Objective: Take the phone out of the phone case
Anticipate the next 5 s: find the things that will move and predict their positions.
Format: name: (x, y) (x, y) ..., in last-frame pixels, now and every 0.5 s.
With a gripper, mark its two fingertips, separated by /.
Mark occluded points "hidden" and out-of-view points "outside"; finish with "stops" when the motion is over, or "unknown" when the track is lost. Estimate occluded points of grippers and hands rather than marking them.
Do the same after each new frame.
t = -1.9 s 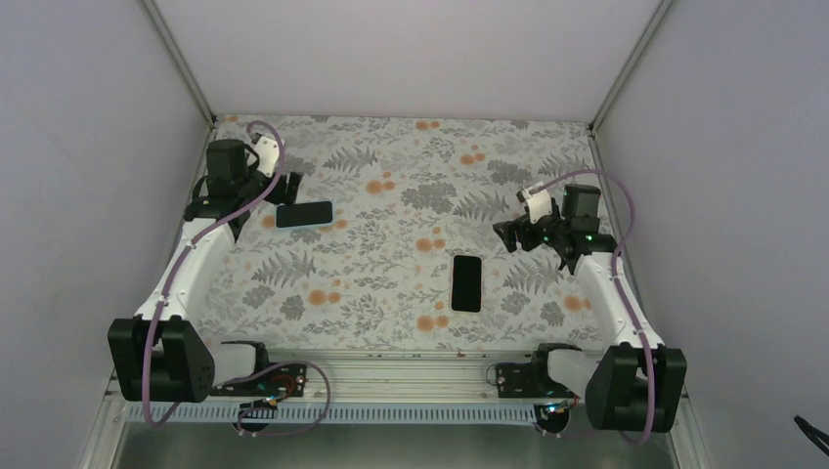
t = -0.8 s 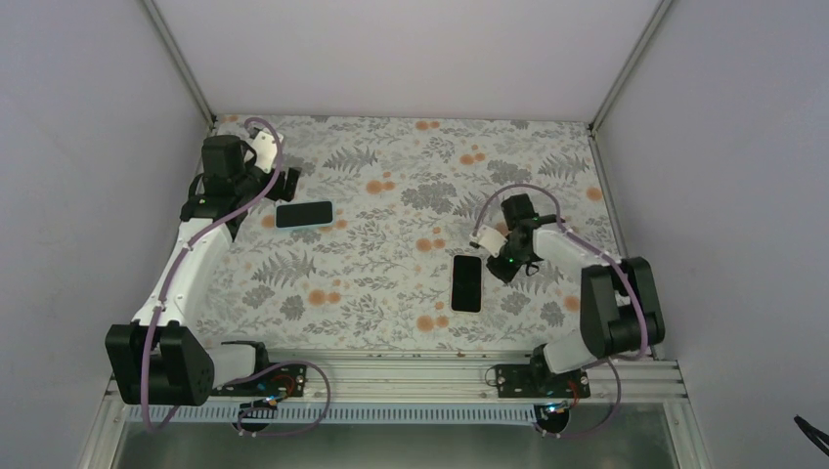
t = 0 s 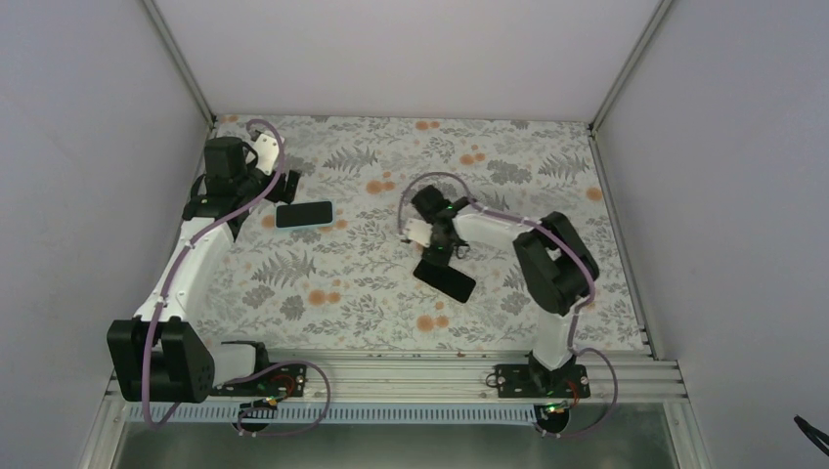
black phone: (444, 280) (439, 279) (439, 279) (439, 279) (439, 279) (439, 268) (424, 237) (408, 221) (402, 219) (392, 216) (399, 226)
beige phone case: (444, 280) (439, 279) (439, 279) (439, 279) (439, 279) (439, 268) (424, 237) (408, 221) (402, 219) (392, 216) (399, 225)
robot's left gripper: (259, 155)/(299, 173) (256, 157)/(296, 175) (263, 155)/(302, 173) (266, 159)/(304, 178) (267, 161)/(304, 179) (293, 160)/(324, 182) (361, 197)/(376, 215) (375, 212)/(384, 220) (379, 214)/(382, 217) (377, 216)/(378, 217) (388, 233)/(389, 237)
robot's right gripper: (434, 256)/(434, 256) (437, 249)/(445, 223) (457, 289)/(458, 252) (451, 297)/(452, 263) (447, 298)/(449, 264) (445, 286)/(448, 260) (425, 252)/(429, 223) (413, 236)/(419, 207) (403, 230)/(409, 201) (401, 245)/(407, 204) (440, 255)/(444, 215)

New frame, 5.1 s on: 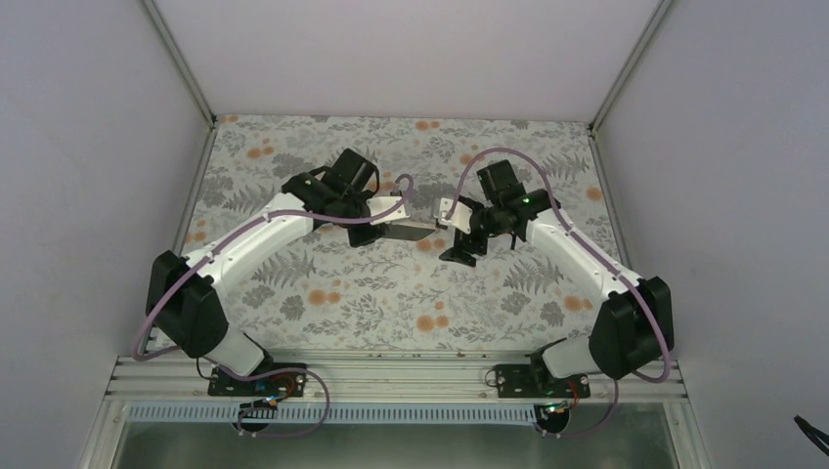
black phone: (403, 229) (408, 241) (407, 243) (406, 245) (405, 246) (405, 243) (407, 240) (411, 253) stops
beige phone case: (403, 228) (408, 240) (407, 242) (406, 244) (405, 244) (405, 242) (407, 238) (411, 252) stops
robot's left gripper: (386, 229)/(387, 233) (392, 239)/(392, 243) (391, 244)/(392, 249) (390, 243)/(391, 247) (391, 244)/(391, 248) (391, 243)/(391, 247) (391, 238)/(392, 242) (393, 242)/(393, 246) (398, 251)/(398, 255) stops
robot's right gripper: (441, 258)/(445, 219) (442, 253)/(449, 216) (442, 242)/(451, 208) (447, 253)/(454, 220) (441, 254)/(447, 222) (439, 250)/(446, 218) (438, 240)/(446, 208) (437, 227)/(446, 195) (440, 218)/(449, 184) (450, 254)/(455, 218) (445, 257)/(451, 222)

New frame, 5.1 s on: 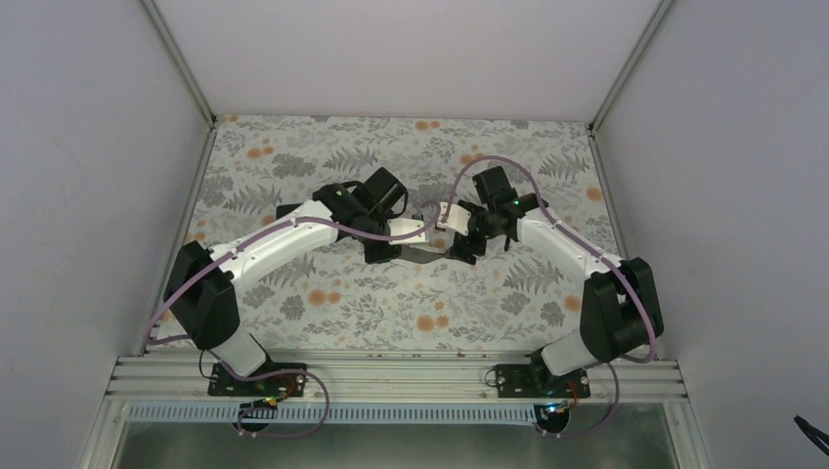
black phone: (413, 253) (412, 251) (411, 247) (409, 246) (407, 255) (399, 254) (387, 253) (375, 264) (393, 260) (419, 200) (436, 170)
beige phone case: (413, 251) (412, 250) (411, 246) (409, 244) (407, 253) (399, 253) (387, 252) (375, 264) (393, 260) (419, 200) (436, 170)
robot's left gripper: (399, 249)/(399, 253) (397, 249)/(397, 253) (397, 247)/(398, 251) (398, 245)/(398, 249) (394, 255)/(394, 258) (390, 254)/(390, 258) (377, 241)/(377, 245) (362, 255)/(362, 259) (375, 152)/(391, 193) (383, 97)/(413, 140) (402, 139)/(424, 177)
robot's right gripper: (445, 256)/(450, 222) (444, 255)/(450, 222) (443, 250)/(449, 217) (442, 244)/(448, 212) (429, 258)/(431, 224) (418, 263)/(417, 234) (400, 251)/(396, 231) (387, 269)/(386, 268) (404, 261)/(403, 260) (432, 205)/(432, 204) (447, 182)/(448, 182)

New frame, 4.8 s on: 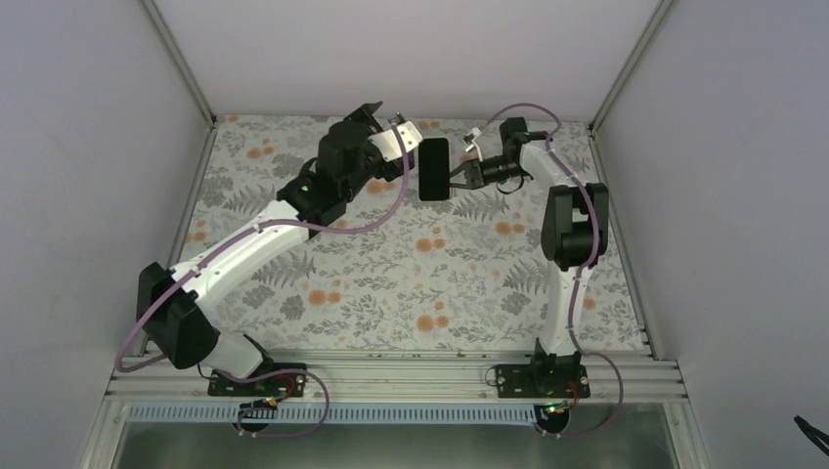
black phone: (434, 170) (439, 170) (440, 171) (442, 168) (442, 167) (442, 167) (440, 165) (438, 178) (403, 200) (390, 223) (392, 239)
beige phone case: (434, 170) (439, 170) (440, 171) (442, 168) (442, 167) (442, 167) (442, 165) (464, 158) (471, 196) (469, 229) (469, 239)
robot's left gripper: (381, 104)/(411, 144) (421, 161)/(435, 199) (437, 168)/(448, 205) (441, 165)/(452, 202) (439, 164)/(451, 200) (439, 160)/(449, 192) (444, 174)/(444, 177) (444, 189)/(445, 191) (406, 214)/(406, 215) (395, 232)/(395, 234) (398, 248)/(397, 250)
robot's right gripper: (442, 183)/(443, 183) (448, 184)/(448, 184) (447, 185)/(448, 185) (448, 182)/(448, 183) (448, 182)/(448, 182) (448, 183)/(448, 183) (448, 179)/(448, 179) (467, 174)/(467, 174) (479, 202)/(480, 202) (478, 245)/(478, 246) (476, 252)/(477, 252)

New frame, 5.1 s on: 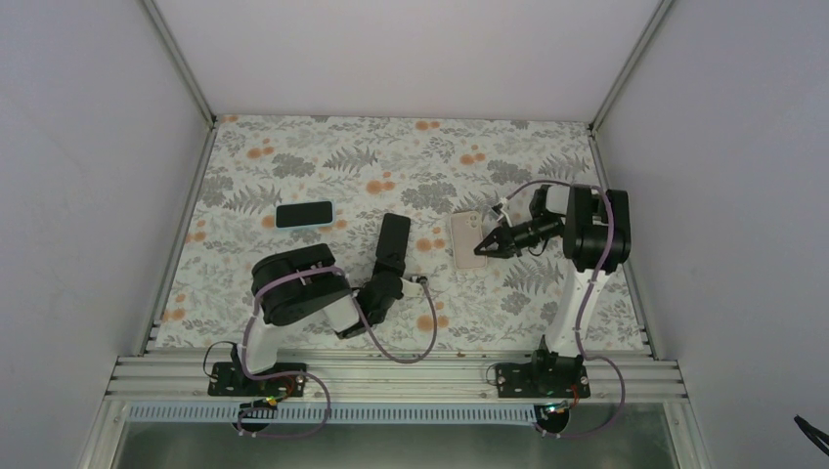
phone in light blue case: (304, 214) (304, 214) (304, 214) hidden (304, 214) (304, 214) (304, 214) (304, 214) (307, 221) (312, 229) (321, 234)
robot's left gripper: (399, 248)/(398, 251) (410, 243)/(405, 263) (425, 267)/(418, 294) (388, 175)/(395, 207) (263, 136)/(297, 161) (267, 188)/(273, 190) (278, 193)/(278, 193) (282, 195)/(283, 196) (292, 212)/(293, 212) (295, 231)/(295, 231) (306, 250)/(307, 251)
robot's right gripper: (476, 252)/(476, 253) (475, 245)/(481, 252) (495, 225)/(514, 223) (476, 193)/(496, 178) (391, 206)/(401, 176) (351, 212)/(355, 201) (336, 227)/(336, 226) (335, 233)/(335, 233) (334, 234)/(334, 234) (336, 234)/(336, 234) (341, 230)/(341, 230)

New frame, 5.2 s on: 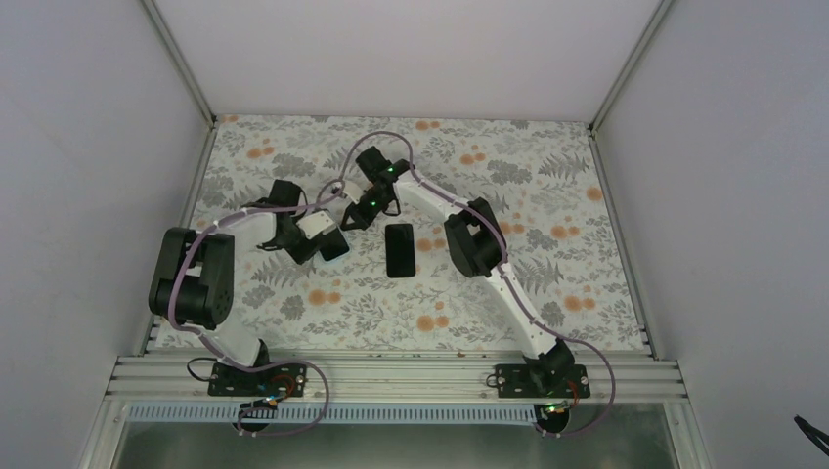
phone in light blue case: (324, 236) (341, 238) (341, 238) (338, 237) (339, 238) (338, 238) (337, 238) (337, 238) (340, 237) (345, 239) (346, 240)
robot's left gripper: (314, 255)/(315, 255) (341, 260)/(341, 261) (311, 239)/(329, 267) (262, 202)/(292, 221) (255, 205)/(287, 221) (257, 207)/(288, 224) (261, 210)/(291, 226) (264, 212)/(293, 228) (275, 216)/(302, 231) (292, 230)/(315, 236) (293, 230)/(315, 236)
robot's right gripper: (344, 229)/(344, 228) (351, 226)/(351, 226) (364, 212)/(373, 199) (356, 257)/(364, 226) (349, 252)/(357, 219) (348, 260)/(352, 227) (348, 257)/(353, 226) (349, 258)/(355, 228) (352, 252)/(358, 229) (356, 253)/(362, 229) (358, 258)/(364, 229)

